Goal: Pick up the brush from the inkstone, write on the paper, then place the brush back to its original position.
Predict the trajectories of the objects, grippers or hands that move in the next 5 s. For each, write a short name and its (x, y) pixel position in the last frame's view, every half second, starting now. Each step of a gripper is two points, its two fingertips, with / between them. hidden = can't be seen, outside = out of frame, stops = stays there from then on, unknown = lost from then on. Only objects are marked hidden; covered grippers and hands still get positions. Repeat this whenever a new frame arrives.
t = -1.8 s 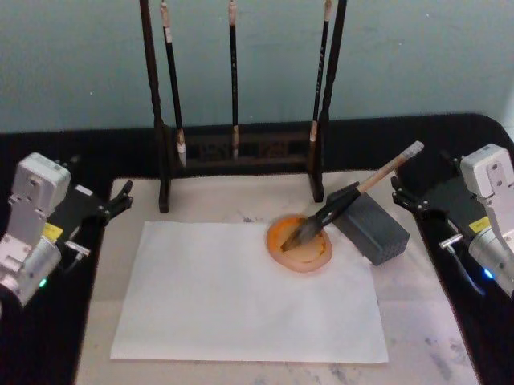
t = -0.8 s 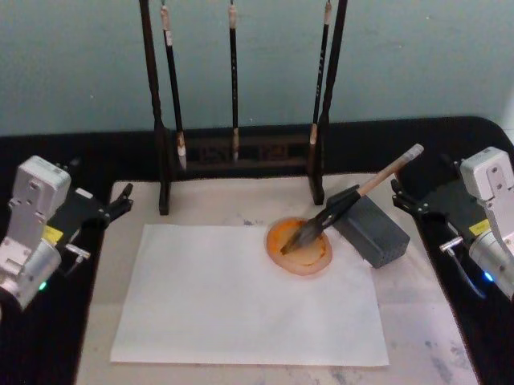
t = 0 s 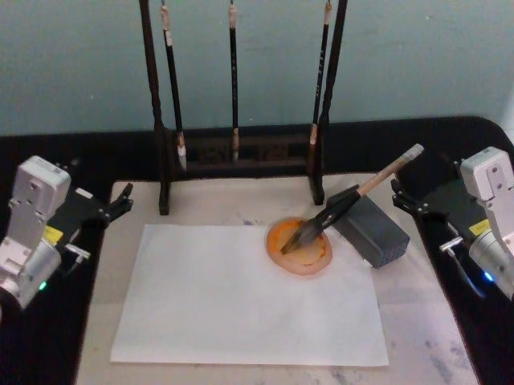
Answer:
robot's right gripper: (394, 179)/(440, 152) (394, 179)/(441, 152) (393, 172)/(441, 155) (398, 157)/(434, 166) (389, 159)/(418, 178) (375, 154)/(401, 175) (371, 153)/(395, 175) (374, 155)/(397, 179) (375, 156)/(397, 178) (380, 160)/(392, 172) (385, 165)/(389, 169)

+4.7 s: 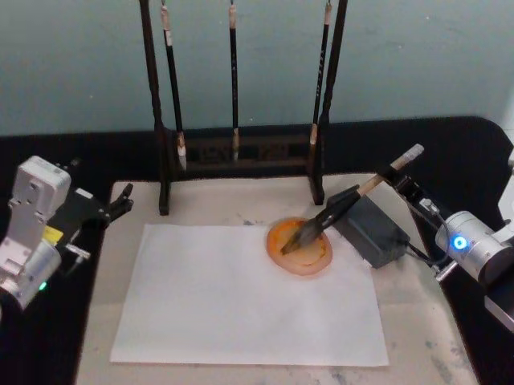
large calligraphy brush with wooden handle: (349, 200) (350, 191) (350, 183) (349, 170) (331, 147) (295, 144) (260, 157) (243, 171) (242, 181) (240, 191) (249, 186)
robot's right gripper: (383, 163)/(390, 171) (385, 165)/(389, 170) (385, 155)/(389, 160) (381, 130)/(385, 133) (351, 101)/(357, 102) (304, 103)/(310, 100) (259, 122)/(265, 117) (239, 136)/(245, 131) (231, 149)/(237, 143) (236, 156)/(242, 150) (250, 156)/(256, 149)

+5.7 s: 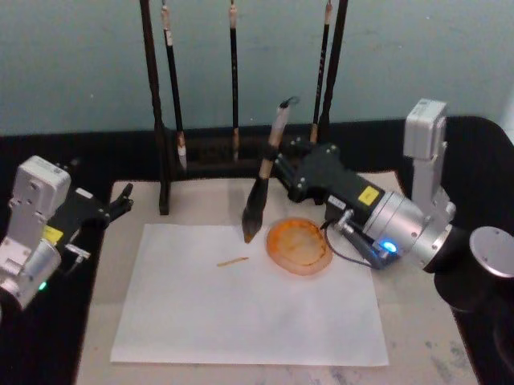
large calligraphy brush with wooden handle: (264, 174) (295, 174) (325, 173) (356, 172) (351, 180) (349, 186) (350, 190) (350, 193) stops
robot's right gripper: (264, 141)/(271, 134) (344, 98)/(351, 96) (384, 117)/(389, 118) (385, 136)/(389, 138) (382, 145)/(386, 149) (382, 149)/(385, 153) (382, 149)/(386, 154) (377, 143)/(389, 157) (374, 140)/(392, 161) (374, 140)/(392, 161) (389, 147)/(407, 168)

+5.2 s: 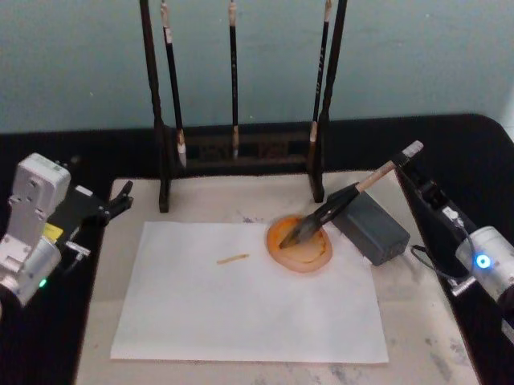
robot's right gripper: (398, 154)/(416, 177) (412, 168)/(441, 182) (378, 183)/(423, 171) (362, 196)/(409, 175) stops

